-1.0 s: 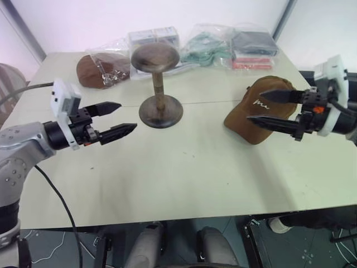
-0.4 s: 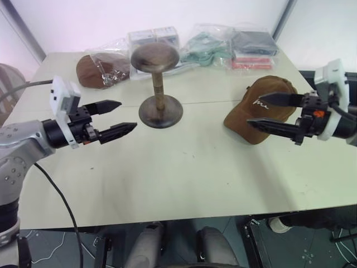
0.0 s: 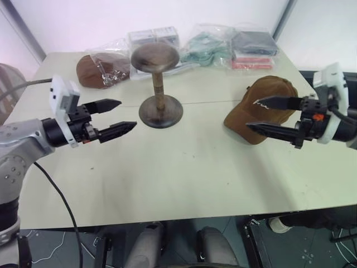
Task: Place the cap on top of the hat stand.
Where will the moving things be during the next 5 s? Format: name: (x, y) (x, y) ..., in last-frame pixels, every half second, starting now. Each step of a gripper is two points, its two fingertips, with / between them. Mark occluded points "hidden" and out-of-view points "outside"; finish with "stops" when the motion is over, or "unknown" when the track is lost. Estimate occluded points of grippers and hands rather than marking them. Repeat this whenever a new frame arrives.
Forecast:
brown cap with white lettering: (262, 109) (262, 109) (262, 109) (262, 109) (262, 109) (267, 111) (264, 106) (259, 76) (230, 29) (187, 22) (163, 43)
left gripper: (122, 102)/(137, 123) (127, 103)/(142, 124) (133, 112)/(148, 131) (134, 114)/(150, 133) (129, 113)/(146, 133) (128, 113)/(145, 132) (127, 113)/(145, 132) (125, 114)/(142, 132) (118, 118)/(136, 133) (109, 120)/(128, 134) (102, 122)/(123, 134)
right gripper: (257, 101)/(246, 125) (259, 100)/(240, 123) (269, 119)/(242, 140) (255, 134)/(233, 150) (259, 125)/(237, 140) (271, 126)/(249, 141) (270, 128)/(261, 136) (269, 105)/(266, 110) (247, 65)/(244, 71) (208, 60)/(206, 66) (187, 81)/(185, 86)

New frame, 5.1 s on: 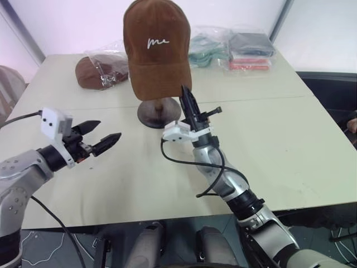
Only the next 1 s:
brown cap with white lettering: (158, 47) (156, 75) (155, 84)
right gripper: (183, 85)/(181, 90) (178, 105)/(176, 110) (175, 116)/(173, 121)

